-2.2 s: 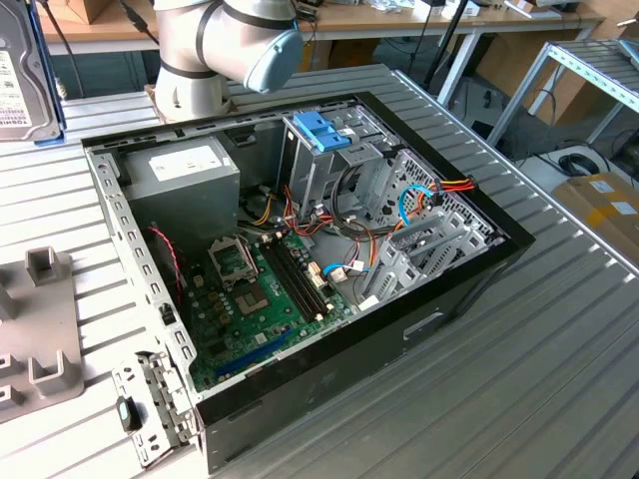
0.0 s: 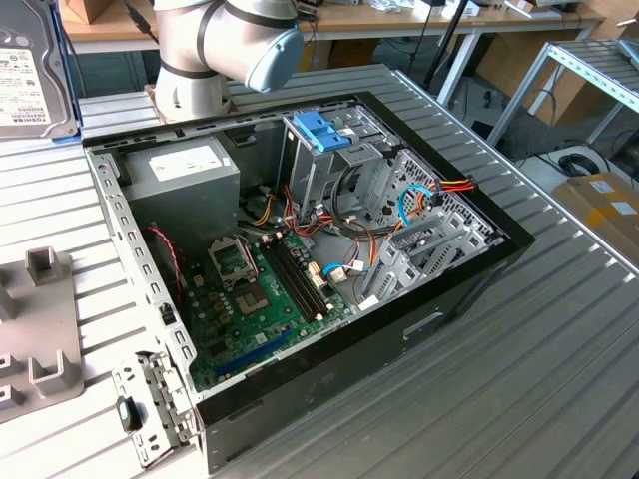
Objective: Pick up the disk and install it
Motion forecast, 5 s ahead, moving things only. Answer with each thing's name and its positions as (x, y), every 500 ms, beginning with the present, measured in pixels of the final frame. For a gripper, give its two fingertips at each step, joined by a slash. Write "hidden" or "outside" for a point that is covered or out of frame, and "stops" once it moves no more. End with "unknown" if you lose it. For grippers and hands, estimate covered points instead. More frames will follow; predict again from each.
hard disk in blue caddy: (5, 71) (9, 70) (14, 69) (18, 69) (22, 68) (26, 68) (29, 67) (33, 67) (37, 66) (41, 66) (44, 66)

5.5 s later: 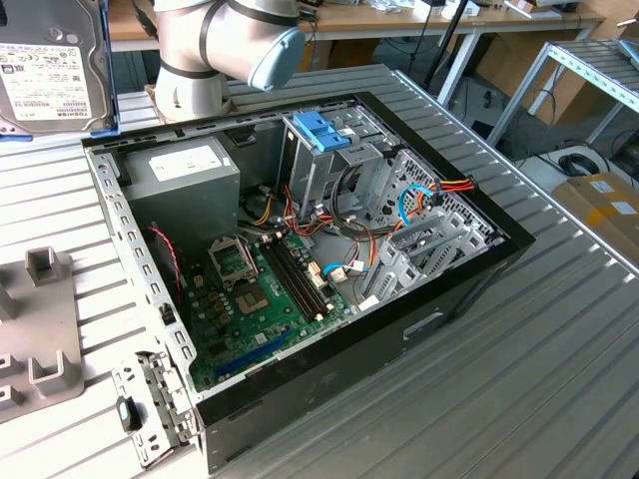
hard disk in blue caddy: (48, 65) (51, 65) (55, 64) (58, 64) (64, 64) (70, 63) (77, 63) (83, 63) (88, 63) (93, 62) (98, 62)
gripper: outside outside (2, 9)/(3, 27) (7, 9)/(8, 27) (11, 9)/(12, 27) (15, 8)/(16, 26) (19, 8)/(21, 26) (43, 8)/(45, 25) (48, 7)/(50, 25) (55, 7)/(58, 24) (61, 7)/(64, 24)

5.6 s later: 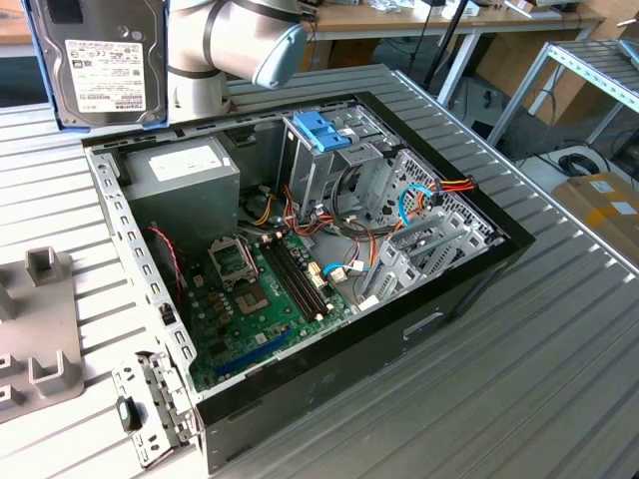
hard disk in blue caddy: (104, 62) (107, 61) (110, 61) (114, 61) (116, 60) (118, 60) (120, 60) (123, 60) (126, 59) (129, 59) (133, 59)
gripper: (66, 7)/(69, 24) (71, 7)/(75, 24) (75, 7)/(79, 23) (79, 6)/(82, 23) (80, 6)/(84, 23) (83, 6)/(86, 23) (85, 6)/(89, 23) (88, 6)/(92, 23) (91, 6)/(95, 23) (95, 6)/(99, 23) (99, 6)/(103, 23)

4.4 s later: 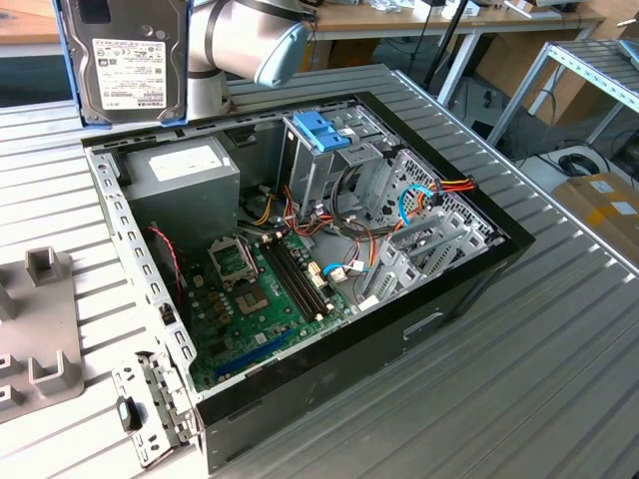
hard disk in blue caddy: (128, 59) (132, 59) (136, 59) (138, 59) (142, 58) (144, 58) (147, 58) (151, 57) (154, 57) (157, 57) (160, 57)
gripper: (94, 6)/(98, 23) (98, 6)/(102, 23) (102, 6)/(106, 23) (106, 6)/(111, 22) (109, 6)/(114, 22) (112, 6)/(117, 22) (116, 6)/(120, 22) (119, 6)/(123, 22) (122, 6)/(127, 22) (126, 6)/(131, 22) (129, 6)/(135, 21)

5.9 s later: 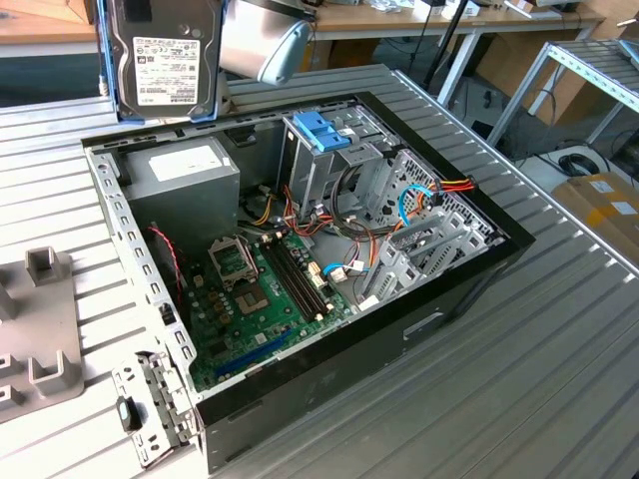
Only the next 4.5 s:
hard disk in blue caddy: (166, 57) (170, 56) (173, 56) (175, 56) (178, 56) (180, 56) (183, 55) (186, 55) stops
gripper: (135, 6)/(140, 21) (138, 6)/(143, 21) (142, 6)/(148, 21) (145, 6)/(151, 21) (147, 5)/(153, 21) (150, 5)/(156, 21) (153, 5)/(159, 21) (157, 5)/(163, 20) (160, 5)/(166, 20) (162, 5)/(169, 20)

